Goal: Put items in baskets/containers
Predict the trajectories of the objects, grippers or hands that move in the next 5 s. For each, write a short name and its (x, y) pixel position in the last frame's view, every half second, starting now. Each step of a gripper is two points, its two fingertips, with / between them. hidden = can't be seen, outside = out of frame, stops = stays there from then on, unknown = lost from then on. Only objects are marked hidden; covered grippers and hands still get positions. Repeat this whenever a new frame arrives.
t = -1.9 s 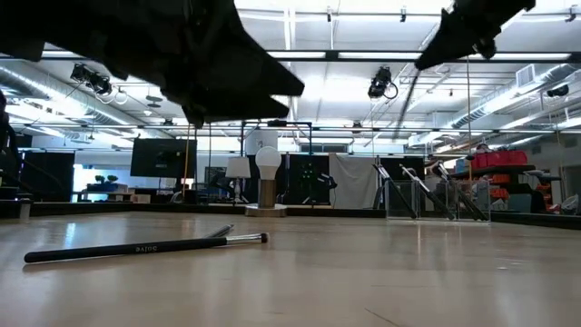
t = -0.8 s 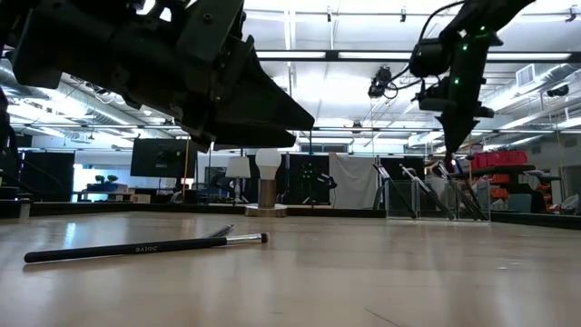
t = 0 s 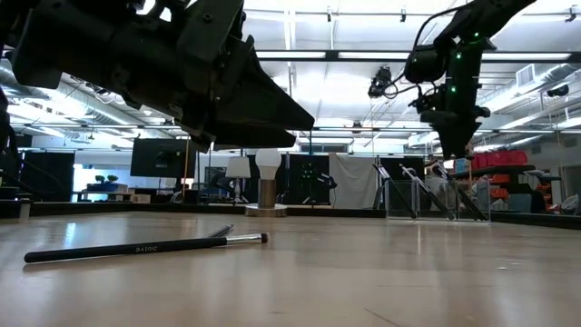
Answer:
fine-tipped black makeup brush: (217, 233) (217, 233) (217, 233) (213, 233) (210, 233) (211, 232) (233, 228) (253, 225) (253, 226) (257, 222) (294, 167)
robot's left gripper: (293, 142)/(310, 125) (293, 141)/(309, 125) (230, 120)/(245, 104) (215, 221)/(238, 221) (218, 240)/(233, 248) (242, 243)/(247, 247) (280, 233)/(281, 234) (283, 232)/(288, 234) (251, 252)/(258, 257) (252, 254)/(253, 255) (326, 165)/(327, 164)
robot's right gripper: (448, 158)/(458, 155) (437, 109)/(445, 111) (446, 98)/(438, 112) (462, 99)/(449, 110) (458, 88)/(445, 99) (456, 80)/(443, 93) (455, 80)/(443, 92) (456, 80)/(443, 92) (456, 80)/(443, 92) (455, 78)/(443, 91) (447, 169)/(435, 178)

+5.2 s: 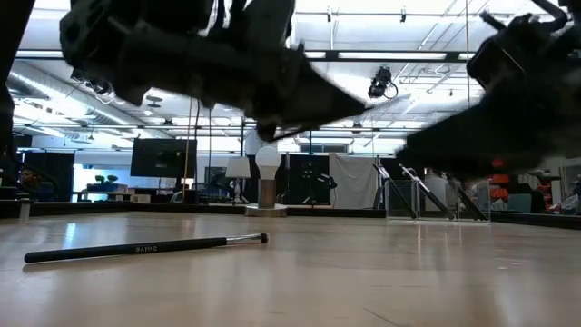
fine-tipped black makeup brush: (321, 124) (358, 74) (365, 64) (365, 64) (403, 86) (411, 125) (403, 178) (399, 191) stops
robot's left gripper: (358, 114)/(359, 112) (383, 53)/(385, 51) (382, 56)/(384, 54) (383, 57)/(384, 53) (349, 136)/(364, 128) (345, 147)/(361, 138) (345, 146)/(361, 138) (345, 147)/(361, 138) (321, 153)/(332, 145) (151, 172)/(133, 173) (150, 262)/(145, 278)
robot's right gripper: (407, 148)/(398, 161) (418, 19)/(404, 42) (403, 41)/(398, 51) (401, 45)/(400, 47) (423, 54)/(424, 54) (413, 97)/(413, 97) (403, 156)/(403, 156) (388, 164)/(391, 165) (373, 114)/(378, 116) (431, 46)/(423, 55) (436, 77)/(430, 84)

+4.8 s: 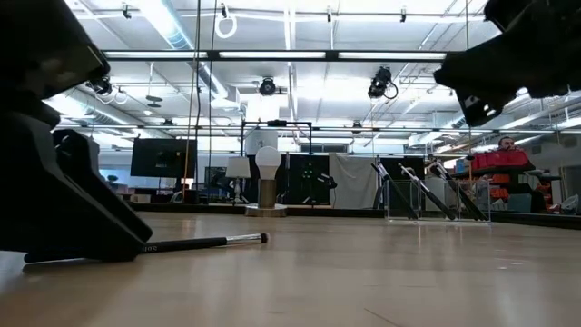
black makeup brush with white lettering: (146, 248) (152, 245) (186, 241) (234, 162) (272, 119) (311, 77) (341, 45) (340, 58) (339, 71) (353, 83) (428, 92)
robot's left gripper: (147, 243)/(138, 260) (167, 268)/(168, 275) (208, 268)/(209, 271) (269, 176)/(269, 177) (351, 51)/(352, 50) (359, 29)/(360, 27) (359, 31)/(360, 29) (359, 31)/(360, 28) (359, 31)/(361, 27) (351, 65)/(363, 46) (342, 96)/(358, 75)
robot's right gripper: (441, 70)/(435, 77) (432, 76)/(426, 82) (432, 75)/(426, 82) (444, 139)/(438, 144) (403, 125)/(391, 142) (362, 37)/(359, 59) (412, 16)/(397, 48) outside/(381, 23) (376, 17)/(375, 19) (383, 50)/(383, 51) (437, 56)/(437, 56)

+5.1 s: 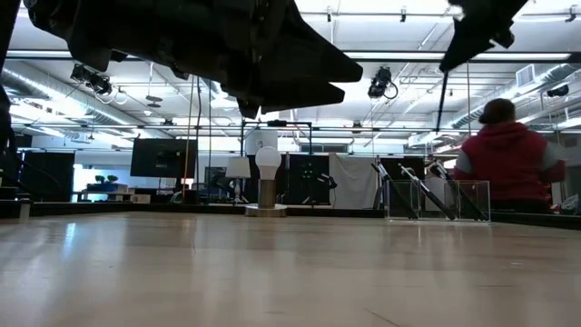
black makeup brush with white lettering: (443, 94) (431, 142) (431, 171) (430, 192) stops
robot's left gripper: (342, 96)/(358, 75) (342, 98)/(357, 78) (342, 98)/(357, 78) (342, 98)/(358, 77) (341, 99)/(358, 77) (341, 103)/(359, 79) (315, 72)/(329, 51) (209, 78)/(210, 73) (168, 78)/(168, 77) (155, 77)/(155, 77) (154, 94)/(154, 93)
robot's right gripper: (443, 67)/(443, 68) (426, 117)/(427, 117) (422, 161)/(423, 161) (416, 163)/(421, 163) (425, 94)/(426, 98) (451, 78)/(450, 79) (467, 72)/(466, 72) (475, 78)/(475, 78) stops

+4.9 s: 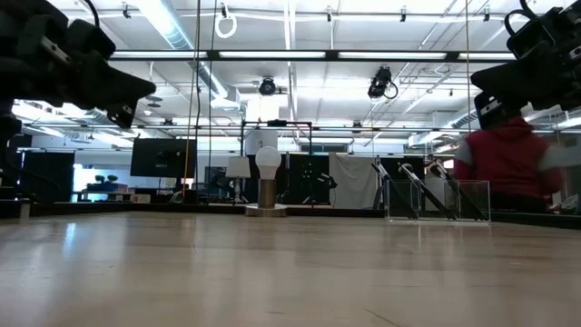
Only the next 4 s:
robot's right gripper: (475, 79)/(474, 80) (490, 44)/(489, 45) (490, 46)/(489, 46) (476, 76)/(475, 77) stops

